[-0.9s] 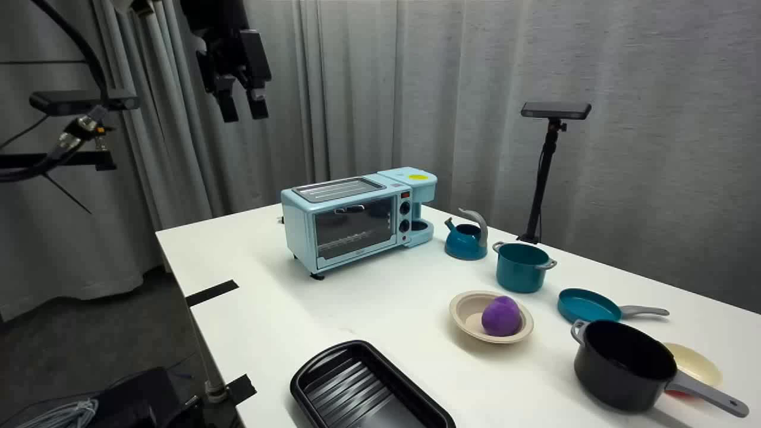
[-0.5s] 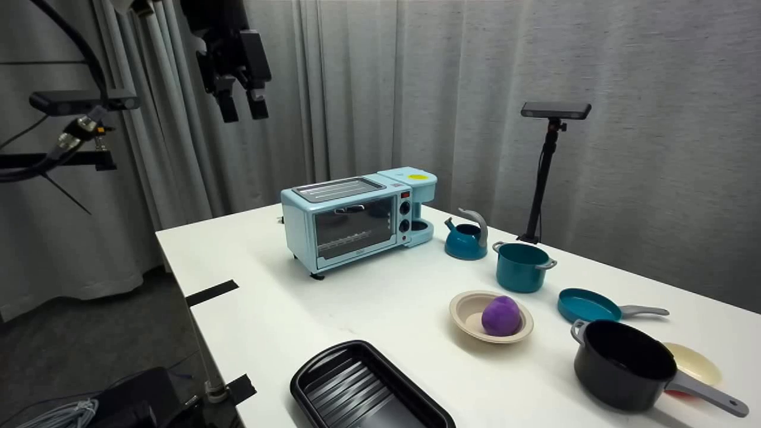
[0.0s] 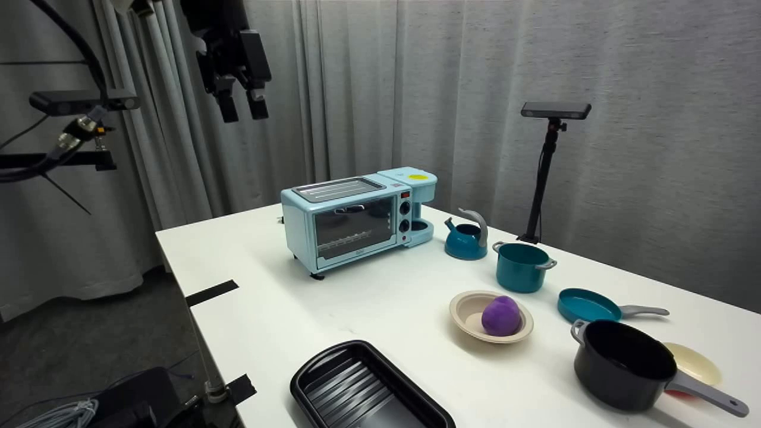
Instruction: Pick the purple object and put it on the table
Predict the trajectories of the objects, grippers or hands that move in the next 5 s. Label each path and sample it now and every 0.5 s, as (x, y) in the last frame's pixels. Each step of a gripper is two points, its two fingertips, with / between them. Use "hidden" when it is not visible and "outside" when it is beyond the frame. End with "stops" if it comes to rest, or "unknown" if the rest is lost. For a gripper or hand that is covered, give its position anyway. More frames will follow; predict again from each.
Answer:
purple plush fruit: (502, 316) (502, 316) (502, 316) (502, 316) (502, 316) (502, 316) (502, 316) (502, 316) (503, 316) (509, 316) (517, 302)
gripper: (262, 117)/(235, 120) (262, 117)/(235, 120) (266, 121)/(239, 124) (312, 141)/(284, 138) (384, 167)/(352, 158) (444, 199)/(412, 186) (466, 254)/(435, 236) (476, 300)/(446, 278) (505, 329)/(473, 304) (516, 333)/(492, 315) (515, 316)/(507, 310)

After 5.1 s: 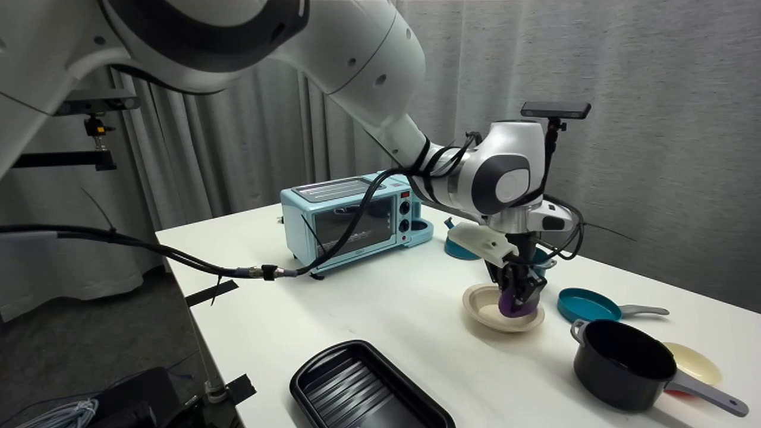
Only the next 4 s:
purple plush fruit: (518, 300) (525, 265) (515, 295) (506, 350) (508, 386) (509, 413) (503, 403) (498, 393) (495, 388)
gripper: (516, 312)/(508, 306) (522, 275)/(516, 271) (511, 299)/(504, 293) (499, 376)/(492, 367) (500, 425)/(494, 415) outside/(499, 416) (553, 415)/(517, 362) (578, 369)/(537, 318) (576, 367)/(536, 316)

